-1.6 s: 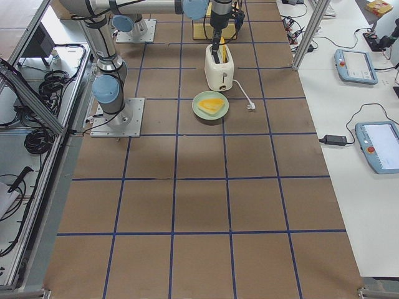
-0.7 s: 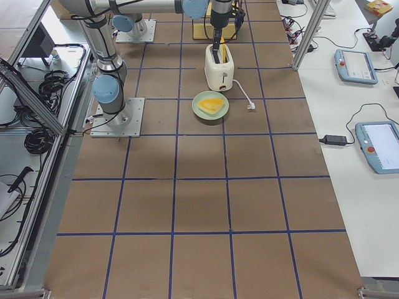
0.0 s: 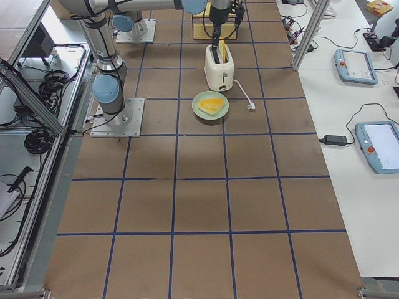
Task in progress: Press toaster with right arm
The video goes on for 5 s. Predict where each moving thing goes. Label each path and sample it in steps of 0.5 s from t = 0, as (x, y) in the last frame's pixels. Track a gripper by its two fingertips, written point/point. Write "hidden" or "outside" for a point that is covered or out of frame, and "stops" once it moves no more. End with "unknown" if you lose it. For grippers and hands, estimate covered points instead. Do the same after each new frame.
black robot gripper: (214, 50)/(214, 48) (216, 50)/(216, 49) (217, 51)/(217, 49) (220, 52)/(220, 50) (223, 53)/(222, 52) (225, 54)/(224, 53) (226, 55)/(225, 54) (228, 56)/(226, 54) (228, 59)/(226, 58) (228, 65)/(226, 65) (228, 72)/(226, 71)

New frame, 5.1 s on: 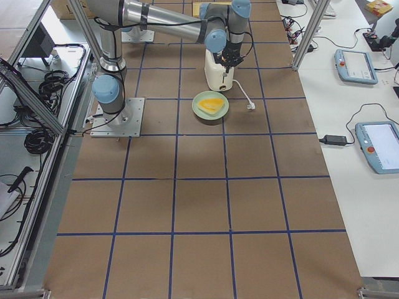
toaster lever: (225, 75) (225, 75) (225, 75) (224, 78) (224, 80) (224, 82) (223, 83) (224, 78) stops
black robot gripper: (228, 73)/(226, 72) (228, 74)/(226, 74) (227, 76)/(225, 75) (226, 79)/(224, 78) (225, 81)/(223, 80) (224, 83)/(223, 82) (224, 84)/(222, 84) (228, 79)/(226, 78) (230, 72)/(228, 71) (232, 63)/(230, 63) (235, 51)/(234, 50)

